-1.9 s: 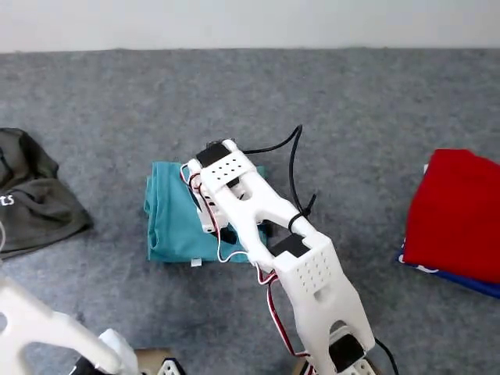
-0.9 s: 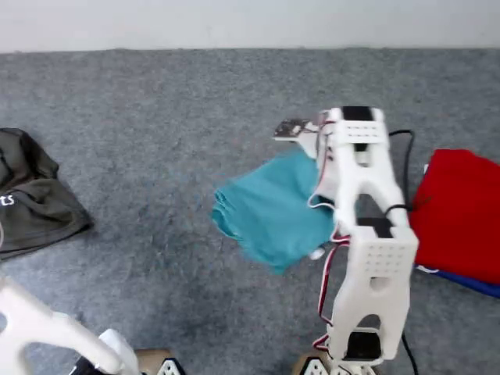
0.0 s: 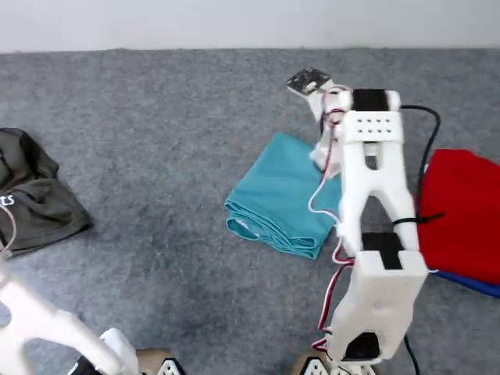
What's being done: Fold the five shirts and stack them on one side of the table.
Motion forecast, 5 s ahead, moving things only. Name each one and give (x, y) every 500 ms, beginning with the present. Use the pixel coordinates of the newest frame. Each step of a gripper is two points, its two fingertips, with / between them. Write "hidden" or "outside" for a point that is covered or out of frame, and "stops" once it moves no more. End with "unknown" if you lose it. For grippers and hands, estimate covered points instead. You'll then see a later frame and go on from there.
teal folded shirt: (296, 195) (296, 195) (296, 195) (296, 195) (296, 195) (296, 195) (296, 194) (298, 193) (322, 190) (373, 193) (430, 197)
right gripper: (328, 167)/(352, 159) (312, 230)/(347, 218) (300, 238)/(343, 231) (292, 208)/(341, 213) (285, 185)/(338, 203) (286, 183)/(342, 207) (286, 190)/(337, 214) (296, 190)/(336, 199) (318, 173)/(348, 175) (379, 177)/(401, 180) (448, 186)/(463, 192)

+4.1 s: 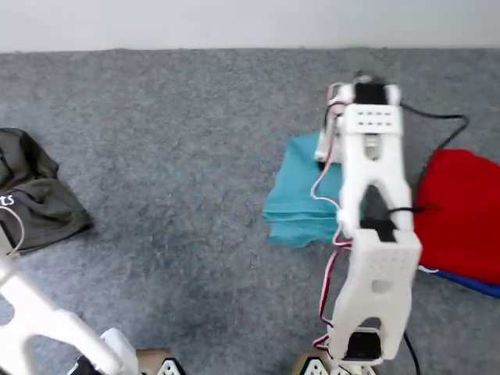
teal folded shirt: (327, 189) (384, 194) (441, 198) (464, 203) (465, 208) (462, 212) stops
right gripper: (323, 169)/(352, 170) (393, 179)/(413, 182) (462, 188)/(475, 194) (487, 195)/(498, 202) (482, 201)/(498, 208) (451, 234)/(479, 242) (489, 243)/(495, 250) (498, 211)/(498, 218) (465, 182)/(484, 186) (464, 166)/(490, 169) (465, 165)/(491, 168)

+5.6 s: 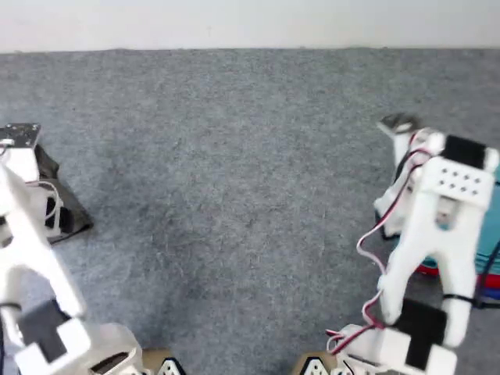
dark olive printed shirt: (23, 194) (23, 194) (23, 194) (32, 194) (59, 198) (93, 204) (127, 210) (130, 212) stops
left gripper: (69, 221)/(35, 227) (91, 220)/(56, 228) (98, 216)/(80, 222) (94, 170)/(88, 172) (114, 146)/(113, 148) (111, 175)/(120, 178) (108, 204)/(128, 208) (62, 256)/(88, 258) (54, 272)/(83, 276) stops
right gripper: (387, 237)/(415, 237) (379, 258)/(406, 257) (374, 270)/(400, 270) (374, 270)/(400, 270) (376, 262)/(402, 261) (379, 243)/(408, 241) (383, 223)/(414, 220) (324, 192)/(354, 183) (256, 170)/(285, 156) (194, 170)/(219, 150) (153, 202)/(179, 178)

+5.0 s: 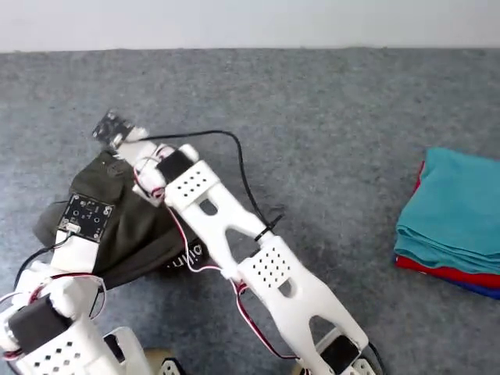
dark olive printed shirt: (127, 214) (127, 214) (141, 207) (155, 199) (169, 191) (163, 161) (181, 130) (201, 171) (202, 220) (200, 237) (198, 238)
left gripper: (55, 273)/(84, 277) (69, 273)/(77, 275) (65, 235)/(72, 236) (60, 197)/(67, 197) (56, 159)/(62, 159) (18, 104)/(26, 104) (1, 66)/(3, 65) (20, 104)/(24, 105) (25, 170)/(32, 173) (35, 223)/(42, 226) (46, 248)/(53, 250)
right gripper: (153, 202)/(179, 178) (162, 200)/(168, 194) (215, 174)/(221, 168) (267, 148)/(274, 143) (320, 122)/(327, 118) (353, 63)/(360, 59) (389, 18)/(399, 13) (382, 51)/(392, 46) (346, 154)/(354, 151) (325, 214)/(348, 208) (314, 250)/(348, 241)

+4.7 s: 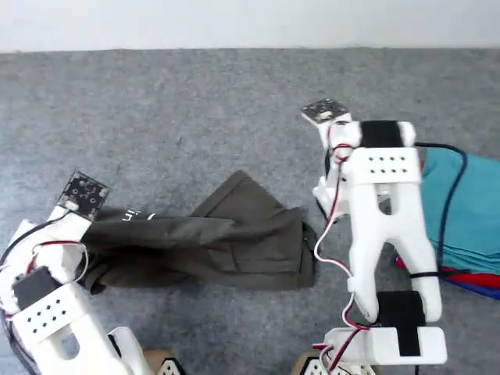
dark olive printed shirt: (200, 238) (197, 238) (197, 238) (197, 240) (195, 236) (195, 234) (196, 233) (199, 221) (206, 191) (221, 193) (237, 226)
left gripper: (45, 238)/(52, 241) (47, 255)/(54, 256) (48, 259)/(55, 261) (48, 260)/(55, 262) (48, 260)/(55, 262) (47, 247)/(54, 248) (35, 226)/(42, 227) (23, 200)/(28, 201) (8, 165)/(11, 166) (0, 152)/(0, 152) (0, 160)/(0, 159)
right gripper: (324, 216)/(358, 209) (308, 272)/(341, 262) (280, 274)/(307, 256) (275, 258)/(283, 253) (277, 233)/(284, 228) (281, 220)/(289, 216) (284, 195)/(291, 190) (318, 166)/(327, 160) (399, 132)/(411, 124) (469, 123)/(477, 115) (493, 140)/(498, 134)

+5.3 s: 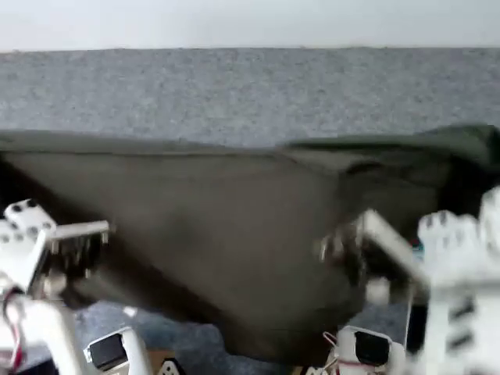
dark olive printed shirt: (234, 230) (221, 214) (224, 202) (224, 190) (223, 203) (220, 217) (216, 231) (215, 238) (214, 242) (212, 246) (212, 247)
left gripper: (0, 154)/(0, 154) (38, 123)/(45, 125) (76, 103)/(83, 105) (84, 66)/(91, 68) (93, 94)/(99, 97) (91, 143)/(97, 146) (88, 191)/(94, 194) (86, 219)/(91, 221) (82, 233)/(88, 234) (70, 248)/(77, 249) (72, 249)/(78, 250)
right gripper: (482, 138)/(495, 131) (394, 92)/(403, 88) (376, 54)/(384, 50) (362, 58)/(374, 53) (338, 108)/(367, 96) (323, 172)/(351, 160) (309, 237)/(335, 223) (302, 276)/(327, 261) (301, 298)/(326, 281) (306, 321)/(328, 305) (310, 320)/(323, 310)

